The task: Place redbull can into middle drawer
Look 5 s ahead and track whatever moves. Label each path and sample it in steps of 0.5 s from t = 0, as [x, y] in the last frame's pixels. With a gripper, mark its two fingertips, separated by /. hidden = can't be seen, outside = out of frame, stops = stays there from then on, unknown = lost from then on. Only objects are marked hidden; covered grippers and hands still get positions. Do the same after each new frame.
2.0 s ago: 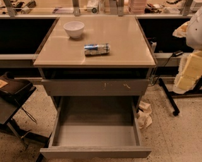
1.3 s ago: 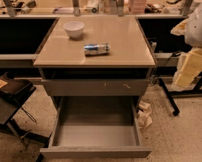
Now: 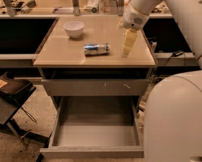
blue and silver Red Bull can: [97, 49] [97, 49] [97, 49] [97, 49] [97, 49] [97, 49] [97, 49] [98, 50] [100, 51] [111, 34] [122, 17]
robot gripper: [124, 57]/[117, 27] [120, 57]/[113, 28] [108, 59]/[101, 33] [104, 56]/[100, 31] [104, 57]/[101, 31] [102, 60]/[98, 36] [99, 61]/[98, 40] [99, 59]/[99, 42] [99, 56]/[100, 45] [108, 41]/[110, 27] [117, 27]/[119, 9]

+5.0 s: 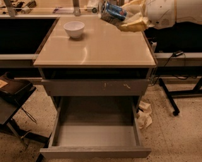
blue and silver Red Bull can: [122, 17] [116, 23] [110, 30] [103, 62] [102, 95] [108, 111] [109, 113] [104, 118] [98, 125] [98, 127] [98, 127]
robot gripper: [117, 27]/[119, 9] [112, 33]/[114, 15] [107, 39]/[109, 21] [102, 70]/[103, 55] [102, 100]/[103, 89] [107, 116]/[109, 106] [109, 118]/[110, 108] [104, 123]/[105, 113] [98, 130]/[99, 121] [98, 132]/[99, 123] [98, 131]/[98, 123]

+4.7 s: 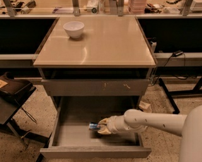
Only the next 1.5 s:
blue and silver Red Bull can: [98, 127] [98, 127] [100, 130] [102, 133]
robot gripper: [98, 132]/[98, 123] [98, 131]/[98, 123] [98, 136]/[100, 118] [99, 141]/[102, 114]

